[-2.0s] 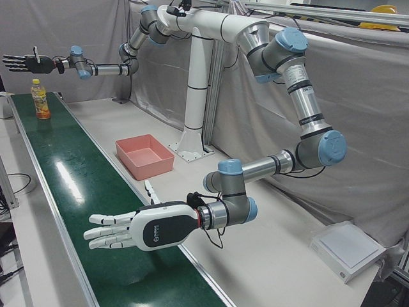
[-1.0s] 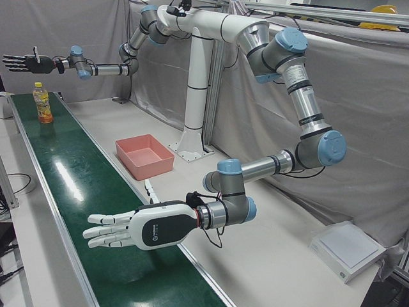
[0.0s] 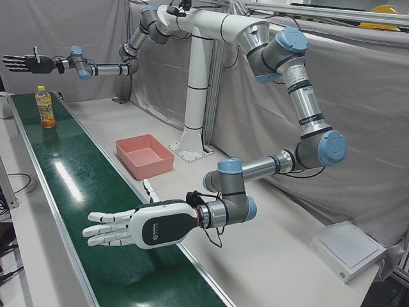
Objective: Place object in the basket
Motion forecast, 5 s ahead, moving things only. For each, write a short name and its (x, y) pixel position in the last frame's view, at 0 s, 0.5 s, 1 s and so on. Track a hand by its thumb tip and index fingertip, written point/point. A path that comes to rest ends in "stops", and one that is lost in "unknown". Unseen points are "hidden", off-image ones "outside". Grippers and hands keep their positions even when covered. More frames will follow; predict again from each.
orange drink bottle with yellow cap: (45, 108) (46, 110) (48, 113) (49, 115) (51, 117) (53, 119) (54, 122) (56, 124) (57, 127) (59, 130) (61, 133)

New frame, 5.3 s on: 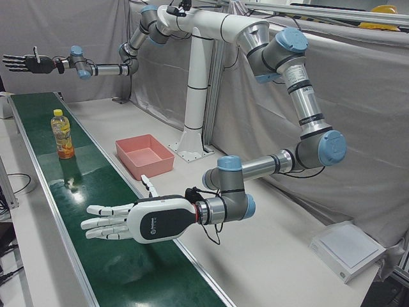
orange drink bottle with yellow cap: (62, 135) (64, 138) (66, 142) (68, 145) (71, 149) (74, 152) (76, 156) (78, 160) (81, 165) (83, 169) (85, 172)
right robot hand: (142, 175)/(87, 209) (141, 175)/(86, 207) (139, 174)/(84, 206) (135, 172)/(79, 202) (125, 164)/(64, 193) (115, 156)/(49, 184) (110, 153)/(43, 180) (109, 154)/(44, 179) (107, 155)/(45, 179) (104, 155)/(42, 179) (100, 157)/(46, 176)

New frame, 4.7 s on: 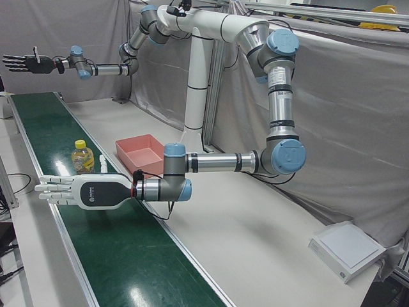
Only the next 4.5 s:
orange drink bottle with yellow cap: (84, 171) (86, 173) (87, 175) (91, 165) (98, 144) (114, 131) (129, 119) (131, 132) (134, 144) (136, 149)
right robot hand: (102, 155)/(40, 178) (99, 158)/(50, 175) (96, 161)/(61, 171) (98, 152)/(71, 159) (105, 135)/(80, 139) (120, 124)/(98, 127) (134, 114)/(116, 115) (139, 113)/(116, 114) (145, 113)/(116, 113) (148, 115)/(118, 117)

